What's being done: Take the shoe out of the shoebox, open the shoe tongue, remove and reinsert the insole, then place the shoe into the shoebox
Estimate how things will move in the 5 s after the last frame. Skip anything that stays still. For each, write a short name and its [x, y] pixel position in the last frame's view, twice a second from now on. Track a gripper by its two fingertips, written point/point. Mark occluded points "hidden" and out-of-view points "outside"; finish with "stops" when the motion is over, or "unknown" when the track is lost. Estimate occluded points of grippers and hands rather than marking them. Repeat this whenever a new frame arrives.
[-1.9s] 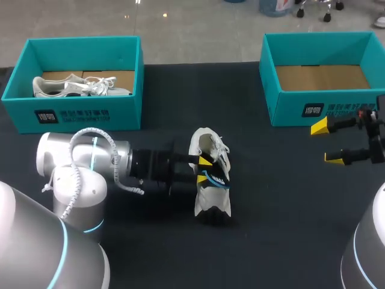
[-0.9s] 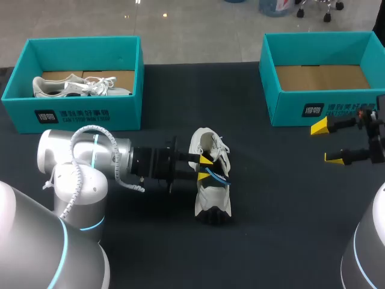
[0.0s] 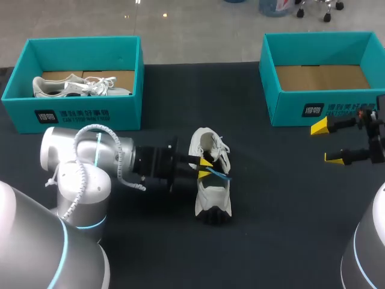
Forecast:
left gripper: [213, 166]/[212, 173] [214, 172]/[213, 176] [214, 172]/[213, 175] [214, 171]/[213, 175] [214, 170]/[212, 176] [217, 165]/[212, 181] [214, 173]/[213, 179] [217, 169]/[213, 182] [216, 171]/[212, 183] [213, 174]/[212, 184] [212, 164]/[208, 179]

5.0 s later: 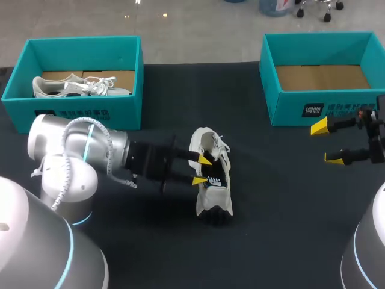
left gripper: [212, 164]/[208, 179] [204, 169]/[202, 172] [202, 164]/[200, 167] [199, 159]/[196, 161] [198, 162]/[195, 163] [200, 161]/[197, 161] [203, 164]/[200, 164] [209, 173]/[206, 173] [210, 182]/[207, 182] [214, 184]/[210, 184] [214, 186]/[210, 186]

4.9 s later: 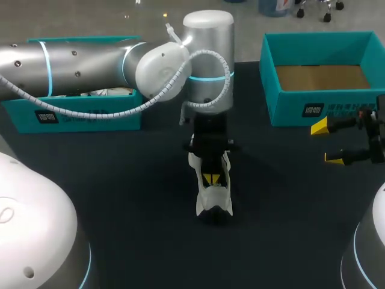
left gripper: [214, 185]/[210, 185] [215, 187]/[212, 187] [216, 191]/[213, 191] [216, 195]/[212, 195] [216, 196]/[212, 196] [215, 195]/[210, 195] [213, 190]/[209, 190] [214, 188]/[209, 188] [213, 179]/[208, 179] [216, 173]/[204, 172] [222, 172]/[197, 170]

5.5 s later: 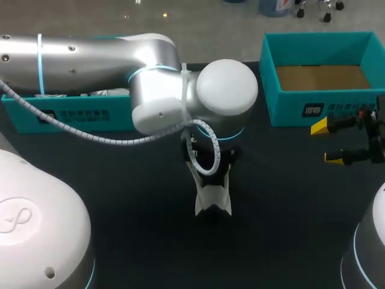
left gripper: [229, 171]/[190, 169] [224, 160]/[192, 158] [216, 148]/[198, 147] [211, 145]/[202, 145] [211, 148]/[204, 148] [211, 152]/[206, 152] [212, 150]/[208, 150] [212, 150]/[207, 150] [206, 161]/[202, 161] [210, 158]/[205, 158] [205, 154]/[202, 154]

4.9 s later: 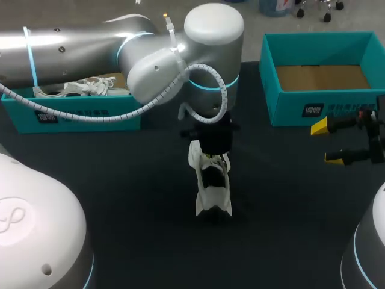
left gripper: [211, 158]/[207, 158] [200, 149]/[196, 150] [199, 148]/[195, 148] [202, 148]/[199, 149] [203, 148]/[201, 150] [206, 156]/[205, 161] [213, 168]/[212, 184] [217, 178]/[217, 204] [217, 186]/[217, 214] [215, 192]/[214, 216] [214, 200]/[214, 217]

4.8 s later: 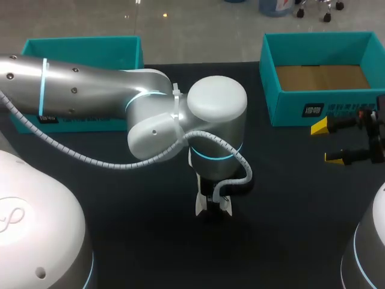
white sneaker with black sole: [211, 175] [211, 173] [207, 153] [203, 119] [200, 102] [179, 90] [145, 81] [111, 74] [80, 69] [55, 63] [37, 52]
left gripper: [214, 195]/[213, 218] [215, 203]/[215, 214] [217, 189]/[217, 199] [218, 157]/[218, 167] [216, 143]/[217, 153] [194, 129]/[195, 139] [158, 116]/[158, 126] [121, 103]/[120, 113] [83, 93]/[81, 102] [56, 83]/[52, 92] [33, 73]/[28, 80]

